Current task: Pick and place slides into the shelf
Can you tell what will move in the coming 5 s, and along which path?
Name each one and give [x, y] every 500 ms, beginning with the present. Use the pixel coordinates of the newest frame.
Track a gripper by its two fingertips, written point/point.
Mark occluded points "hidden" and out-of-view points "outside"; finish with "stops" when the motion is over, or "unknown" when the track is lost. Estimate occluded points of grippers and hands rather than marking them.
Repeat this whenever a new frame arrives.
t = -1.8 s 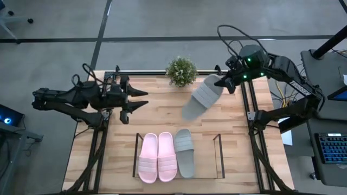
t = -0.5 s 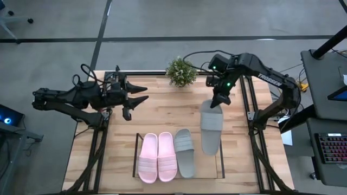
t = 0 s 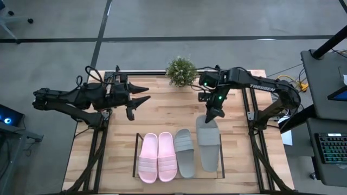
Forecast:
gray slide sandal: [208, 142] [203, 145] [205, 149] [206, 152] stops
robot's right gripper: [206, 122]/[206, 122] [202, 125]/[202, 124] [203, 129]/[202, 129] [203, 133]/[203, 133] [202, 136]/[202, 135] [202, 137]/[202, 137] [202, 136]/[202, 136] [201, 135]/[201, 135] [203, 136]/[203, 136] [202, 136]/[202, 134] [201, 130]/[201, 127]

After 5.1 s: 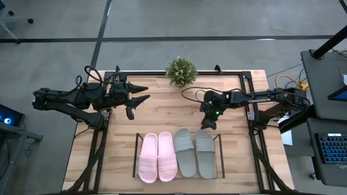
robot's left gripper: [148, 88]/[150, 94] [150, 88]/[151, 94] [151, 88]/[151, 89] [145, 85]/[145, 85] [149, 87]/[149, 87] [155, 90]/[155, 90] [154, 90]/[154, 90] [155, 91]/[155, 91] [159, 98]/[159, 98] [174, 114]/[174, 114] [153, 101]/[153, 101]
robot's right gripper: [201, 129]/[201, 125] [194, 98]/[194, 94] [210, 102]/[210, 102] [231, 82]/[231, 82] [228, 82]/[228, 82] [227, 90]/[227, 90] [238, 98]/[238, 98] [227, 111]/[227, 111] [221, 113]/[221, 113] [223, 109]/[223, 109] [223, 106]/[223, 106]

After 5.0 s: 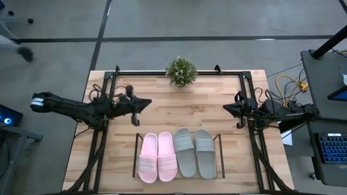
robot's left gripper: [153, 101]/[153, 101] [140, 104]/[140, 104] [135, 110]/[135, 110] [136, 113]/[136, 113] [138, 114]/[138, 114] stops
robot's right gripper: [223, 106]/[223, 106] [220, 105]/[220, 105] [220, 105]/[220, 105] [218, 113]/[218, 113] [217, 116]/[217, 116] [216, 114]/[216, 114] stops

